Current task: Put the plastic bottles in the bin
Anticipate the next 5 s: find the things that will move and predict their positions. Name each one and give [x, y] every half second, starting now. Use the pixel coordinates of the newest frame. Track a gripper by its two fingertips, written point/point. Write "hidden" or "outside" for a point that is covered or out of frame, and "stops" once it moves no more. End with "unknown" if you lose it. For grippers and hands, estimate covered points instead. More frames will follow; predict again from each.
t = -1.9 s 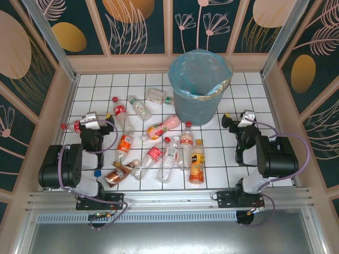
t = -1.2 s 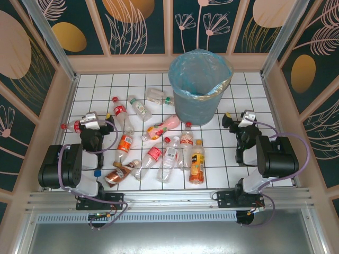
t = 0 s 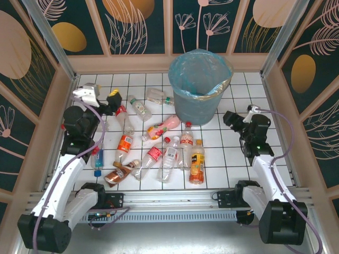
orange drink bottle with yellow cap: [197, 164] [197, 164] [197, 164] [199, 164] [200, 165] [201, 166] [200, 166] [202, 160] [203, 136] [201, 114] [199, 92]
robot's left gripper: [99, 86]/[116, 89] [155, 118]/[164, 132] [155, 129]/[162, 145] [154, 128]/[161, 144] [153, 128]/[161, 144] [153, 128]/[161, 143] [152, 128]/[160, 143] [151, 122]/[160, 137] [136, 78]/[154, 90] [143, 48]/[163, 54] [154, 72]/[171, 78]
robot's right gripper: [227, 112]/[238, 117] [202, 136]/[211, 139] [199, 141]/[208, 144] [196, 142]/[204, 145] [193, 138]/[201, 141] [193, 142]/[200, 144] [194, 144]/[200, 146] [199, 138]/[203, 139] [199, 102]/[204, 101] [205, 32]/[212, 31] [200, 54]/[205, 52]

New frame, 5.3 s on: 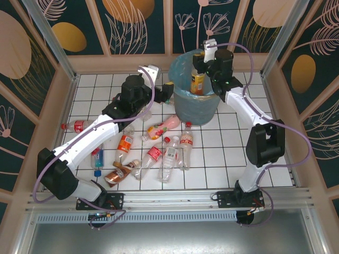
orange drink bottle with yellow cap: [198, 78] [194, 88] [194, 85] [199, 88] [200, 88] [201, 86] [202, 82] stops
clear cola bottle with red cap: [186, 147] [186, 147] [186, 147] [186, 147] [186, 147] [186, 147] [186, 147] [187, 148] [188, 150] [190, 151] [195, 133]
bin with blue liner: [200, 86] [200, 86] [200, 86] [200, 86] [200, 86] [200, 84] [200, 80] stops
robot's left gripper: [154, 76]/[171, 83] [153, 75]/[170, 82] [151, 75]/[169, 82] [139, 82]/[157, 88] [138, 115]/[154, 120] [141, 120]/[155, 123] [140, 122]/[155, 125] [140, 122]/[155, 125] [140, 121]/[155, 124] [137, 118]/[153, 121] [130, 98]/[148, 104]
robot's right gripper: [195, 55]/[201, 54] [194, 51]/[202, 49] [187, 42]/[195, 40] [183, 63]/[192, 61] [185, 120]/[192, 119] [187, 128]/[195, 128] [186, 126]/[194, 127] [184, 126]/[193, 127] [185, 126]/[189, 127] [187, 123]/[191, 124] [187, 105]/[192, 103]

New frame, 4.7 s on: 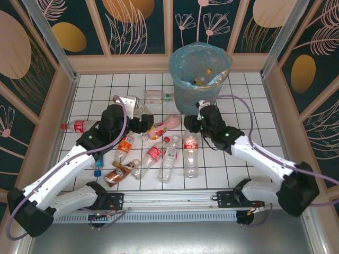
clear cola bottle with red cap: [191, 150] [197, 116] [199, 72] [196, 74] [193, 76] [191, 78] [189, 77] stops
robot's left gripper: [135, 111]/[151, 115] [125, 90]/[145, 97] [138, 67]/[157, 76] [155, 69]/[172, 79] [158, 87]/[173, 98] [155, 90]/[170, 101] [151, 86]/[168, 98] [144, 84]/[162, 94] [131, 100]/[149, 105] [130, 123]/[146, 126] [144, 136]/[157, 138]
robot's right gripper: [186, 119]/[191, 119] [192, 81]/[198, 79] [204, 21]/[212, 20] [200, 31]/[206, 30] [186, 55]/[191, 53] [182, 56]/[191, 52] [181, 55]/[190, 51] [170, 37]/[180, 33] [165, 66]/[175, 62] [179, 128]/[187, 128] [182, 136]/[189, 138]

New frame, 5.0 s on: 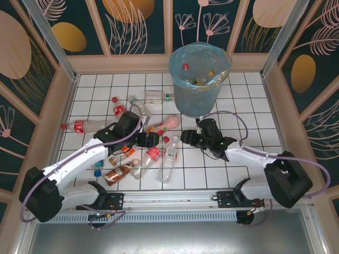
clear water bottle with white cap: [169, 160] [169, 160] [171, 161] [171, 161] [171, 161] [170, 160] [176, 155] [183, 148] [188, 129] [192, 111] [197, 93]
robot's left gripper: [144, 136]/[157, 138] [148, 134]/[160, 135] [148, 134]/[160, 136] [148, 134]/[161, 135] [148, 134]/[161, 135] [147, 132]/[160, 134] [148, 128]/[161, 129] [144, 120]/[158, 122] [136, 106]/[150, 109] [134, 77]/[150, 81] [148, 66]/[164, 70]
robot's right gripper: [182, 136]/[189, 138] [178, 137]/[185, 140] [174, 137]/[180, 140] [170, 133]/[177, 136] [169, 136]/[175, 138] [176, 136]/[179, 137] [182, 129]/[185, 130] [189, 120]/[193, 120] [194, 103]/[198, 103] [202, 68]/[207, 67] [217, 20]/[224, 20]

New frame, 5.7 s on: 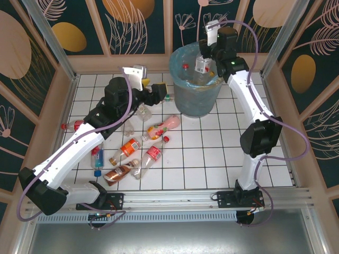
clear water bottle with white cap: [202, 67] [200, 76] [198, 79] stops
robot's left gripper: [149, 80]/[165, 83] [148, 84]/[164, 87] [148, 84]/[164, 87] [138, 86]/[154, 89] [136, 117]/[151, 121] [143, 137]/[153, 141] [142, 148]/[152, 150] stops
robot's right gripper: [203, 41]/[208, 40] [193, 63]/[201, 59] [192, 62]/[201, 56] [185, 51]/[195, 46] [178, 104]/[185, 103] [176, 138]/[181, 141] [171, 140]/[175, 145] [165, 139]/[170, 144] [163, 137]/[168, 142] stops

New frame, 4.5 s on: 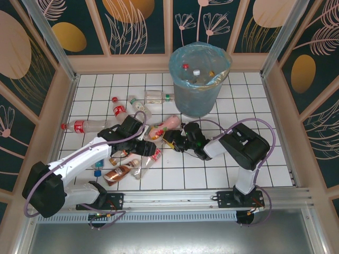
clear bottle with red label: [149, 158] [150, 159] [155, 158] [161, 146] [169, 108] [193, 56] [207, 54] [208, 69] [207, 75] [207, 81] [207, 80]
robot's left gripper: [143, 148]/[154, 150] [143, 147]/[154, 150] [143, 144]/[154, 147] [144, 133]/[155, 136] [134, 101]/[147, 104] [132, 86]/[146, 89] [135, 91]/[148, 93] [140, 95]/[153, 97] [140, 97]/[153, 99] stops
robot's right gripper: [163, 137]/[167, 142] [164, 137]/[168, 141] [169, 136]/[171, 138] [177, 127]/[180, 127] [184, 86]/[188, 86] [208, 26]/[214, 25] [211, 31]/[216, 30] [207, 56]/[211, 54] [206, 61]/[212, 59] [202, 64]/[213, 60] [202, 62]/[211, 60]

